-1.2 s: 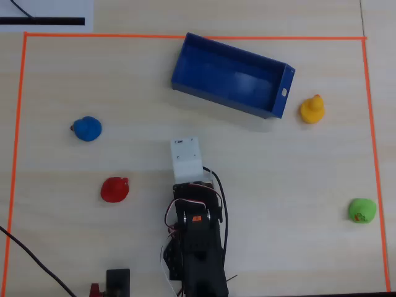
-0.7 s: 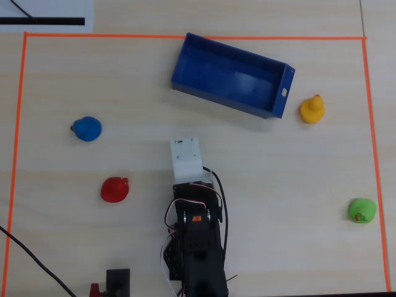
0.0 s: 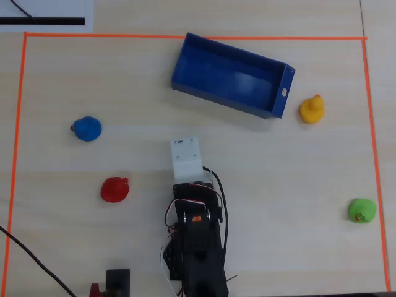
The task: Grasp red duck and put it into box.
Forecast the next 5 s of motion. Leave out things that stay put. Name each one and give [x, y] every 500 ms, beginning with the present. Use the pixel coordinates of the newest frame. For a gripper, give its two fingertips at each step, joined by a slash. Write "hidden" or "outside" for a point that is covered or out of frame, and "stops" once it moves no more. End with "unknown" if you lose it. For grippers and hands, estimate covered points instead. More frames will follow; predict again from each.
red rubber duck: [114, 189] [114, 189] [114, 189] [114, 189] [114, 189] [115, 189] [115, 188] [117, 183] [137, 152] [184, 64] [219, 54]
gripper: [192, 185]/[192, 185] [192, 185]/[192, 185] [192, 185]/[192, 185] [190, 184]/[190, 184] [137, 179]/[128, 183] [116, 187]/[101, 195] [131, 180]/[115, 188] [130, 177]/[116, 184] [136, 163]/[132, 165] [193, 63]/[188, 63] [233, 43]/[229, 42]

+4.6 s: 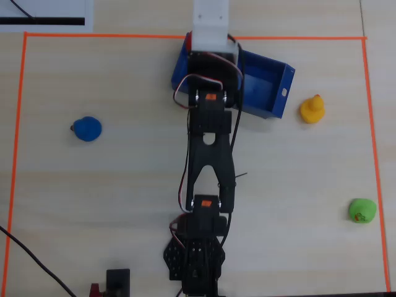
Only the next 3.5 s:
red rubber duck: [200, 43] [224, 57] [227, 76] [225, 86] stops
gripper: [209, 44]/[205, 44] [236, 49]/[232, 47] [235, 78]/[232, 77] [243, 69]/[225, 64] [211, 86]/[211, 86] [192, 181]/[192, 181] [193, 184]/[192, 184] [193, 184]/[191, 184]

